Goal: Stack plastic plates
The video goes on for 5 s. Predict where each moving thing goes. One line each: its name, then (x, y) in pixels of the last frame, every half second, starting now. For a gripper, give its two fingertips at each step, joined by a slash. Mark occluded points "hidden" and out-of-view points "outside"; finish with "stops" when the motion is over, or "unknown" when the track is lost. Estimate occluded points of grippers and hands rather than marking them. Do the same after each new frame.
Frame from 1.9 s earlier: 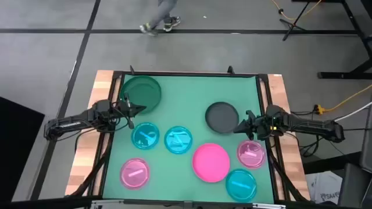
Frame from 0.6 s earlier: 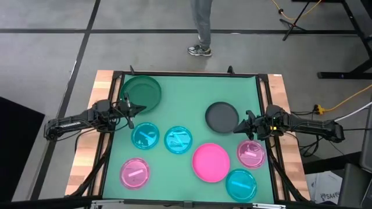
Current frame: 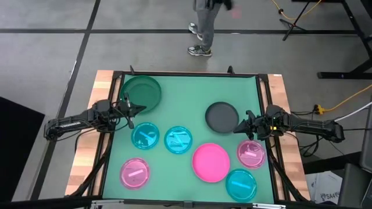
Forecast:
robot's left gripper: (146, 108)/(146, 108) (146, 108)/(146, 108) (146, 108)/(146, 108) (146, 107)/(146, 108) (144, 99)/(145, 103) (153, 99)/(154, 103) (182, 96)/(185, 101) (206, 98)/(211, 102) (207, 106)/(211, 110) (205, 109)/(209, 113) (204, 114)/(209, 117)

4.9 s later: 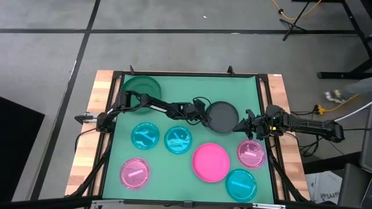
dark gray plate: (222, 117) (221, 119) (220, 122) (219, 123) (218, 118) (209, 105) (188, 91) (163, 84) (149, 86) (144, 88) (145, 89)
robot's left gripper: (204, 113)/(209, 116) (205, 114)/(208, 116) (207, 114)/(207, 115) (208, 113)/(208, 113) (208, 107)/(208, 107) (198, 92)/(198, 92) (175, 76)/(175, 76) (146, 73)/(146, 73) (132, 80)/(132, 80) stops

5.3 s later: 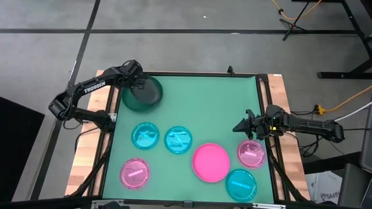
robot's left gripper: (131, 84)/(131, 84) (131, 85)/(133, 85) (130, 85)/(134, 85) (131, 85)/(135, 86) (145, 89)/(148, 91) (161, 103)/(163, 106) (169, 120)/(170, 123) (179, 130)/(181, 134) (180, 133)/(181, 137) stops
robot's right gripper: (233, 131)/(233, 131) (233, 131)/(233, 131) (233, 131)/(233, 131) (233, 131)/(233, 131) (233, 131)/(233, 131) (233, 130)/(233, 130) (234, 125)/(233, 120) (241, 122)/(240, 112) (232, 125)/(228, 116) (221, 136)/(217, 128) (216, 142)/(214, 135)

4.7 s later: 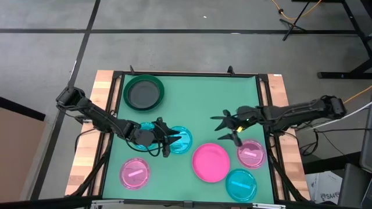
opaque bright pink plate: (211, 163) (211, 163) (211, 162) (210, 161) (212, 160) (214, 160) (217, 160) (215, 160) (209, 156) (203, 150) (199, 144)
robot's left gripper: (180, 133)/(181, 137) (180, 133)/(181, 137) (180, 133)/(181, 137) (180, 133)/(181, 137) (180, 133)/(181, 137) (180, 133)/(181, 137) (180, 133)/(181, 137) (180, 133)/(181, 137) (180, 132)/(181, 136) (182, 125)/(183, 128) (182, 119)/(184, 123)
robot's right gripper: (218, 139)/(215, 131) (217, 145)/(215, 138) (218, 148)/(217, 142) (218, 149)/(217, 142) (218, 148)/(217, 143) (218, 147)/(217, 144) (216, 143)/(216, 143) (212, 142)/(212, 142) (208, 138)/(208, 138) (203, 131)/(203, 131) (202, 127)/(202, 127)

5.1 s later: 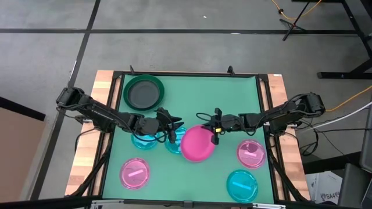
opaque bright pink plate: (198, 143) (195, 136) (193, 132) (192, 132) stops
robot's right gripper: (201, 126)/(201, 126) (201, 120)/(201, 120) (200, 115)/(200, 115) (200, 115)/(200, 115) (200, 115)/(200, 115) (200, 115)/(200, 115) (199, 114)/(199, 114) (199, 114)/(199, 114) (199, 114)/(199, 114) (198, 117)/(199, 114) (198, 118)/(200, 113)

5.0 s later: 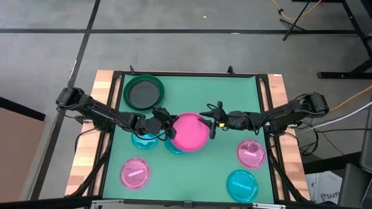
opaque bright pink plate: (189, 132) (188, 129) (174, 109) (160, 98) (147, 87) (146, 90) (146, 93) (148, 93) stops
robot's left gripper: (178, 117)/(179, 118) (178, 114)/(178, 114) (161, 95)/(161, 95) (140, 81)/(141, 82) (132, 80)/(132, 80) (130, 88)/(131, 88) (130, 90)/(130, 90) (132, 91)/(135, 91) (134, 90)/(138, 90) (133, 85)/(136, 85) (145, 94)/(148, 96)
robot's right gripper: (198, 118)/(200, 113) (205, 114)/(206, 109) (212, 114)/(213, 109) stops

